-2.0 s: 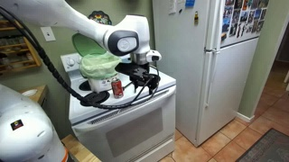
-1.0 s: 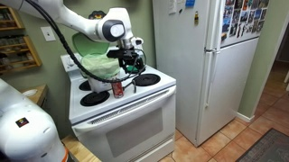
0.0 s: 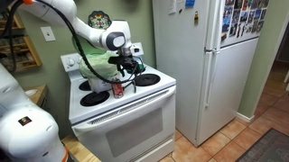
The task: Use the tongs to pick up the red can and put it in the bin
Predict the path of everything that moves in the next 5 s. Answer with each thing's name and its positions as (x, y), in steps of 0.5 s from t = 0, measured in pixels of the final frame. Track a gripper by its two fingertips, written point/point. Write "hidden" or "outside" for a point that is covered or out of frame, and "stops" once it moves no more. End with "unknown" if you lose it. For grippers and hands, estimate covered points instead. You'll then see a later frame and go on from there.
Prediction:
gripper: (136, 78)/(124, 77) (137, 80)/(126, 79) (137, 79)/(126, 79) (138, 82)/(128, 81) (137, 85)/(127, 84) (135, 86)/(129, 85) (136, 87)/(130, 86) (135, 88)/(130, 87) (134, 88)/(131, 87) stops

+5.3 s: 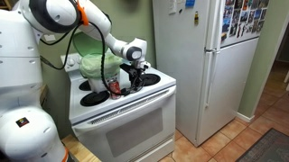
gripper: (136, 90)/(132, 87) (133, 92)/(130, 89) (133, 92)/(130, 89) (134, 91)/(131, 88) (133, 91)/(130, 87) (131, 91)/(129, 88) (132, 91)/(127, 86) (131, 92)/(126, 86) (133, 90)/(127, 84) (127, 84)/(119, 79) (125, 80)/(116, 76)

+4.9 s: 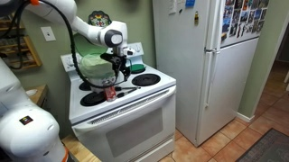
red soda can: (110, 91) (110, 91) (110, 91) (110, 91) (110, 91) (110, 91) (110, 91) (110, 91) (112, 90) (115, 87) (119, 87)
gripper: (125, 81)/(117, 77) (121, 80)/(111, 76) (117, 84)/(105, 80) (116, 86)/(104, 83) (116, 86)/(103, 83) (117, 85)/(104, 83) (116, 85)/(103, 82) (115, 85)/(103, 83) (114, 85)/(105, 83) (118, 82)/(110, 80) (122, 82)/(114, 80)

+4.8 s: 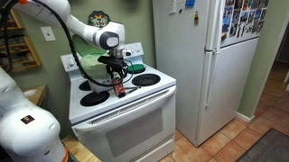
gripper: (121, 82)/(113, 80) (124, 82)/(115, 79) (127, 83)/(118, 78) (129, 83)/(120, 77) (132, 83)/(124, 77) (131, 89)/(124, 82) (131, 91)/(125, 84) (130, 92)/(125, 85) (128, 92)/(123, 86) (127, 94)/(122, 87) (126, 92)/(123, 88)

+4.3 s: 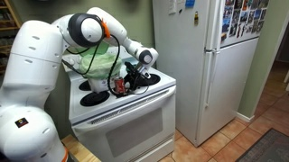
red soda can: (120, 86) (118, 85) (117, 85) (116, 84) (116, 84) (116, 84) (116, 85) (116, 84) stops
gripper: (127, 93)/(122, 87) (126, 94)/(122, 88) (125, 92)/(124, 90) (126, 91)/(125, 89) (130, 89)/(126, 83) (130, 91)/(128, 84) (129, 92)/(128, 86) stops

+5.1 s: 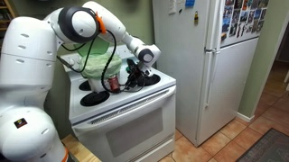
red soda can: (114, 83) (109, 78) (103, 73) (98, 67) (99, 58) (99, 57) (103, 52) (107, 52) (110, 53) stops
black-tipped metal tongs: (124, 87) (120, 83) (116, 80) (111, 75) (111, 71) (111, 69) (112, 63) (117, 61) (120, 59) stops
gripper: (127, 90)/(126, 86) (121, 86)/(120, 81) (115, 82)/(114, 78) (111, 79)/(111, 74) (109, 74)/(112, 70) (109, 73)/(112, 70) (111, 66)/(115, 65) (116, 63)/(120, 62) (120, 62)/(123, 61) (121, 59)/(123, 57) (120, 58)/(122, 57)

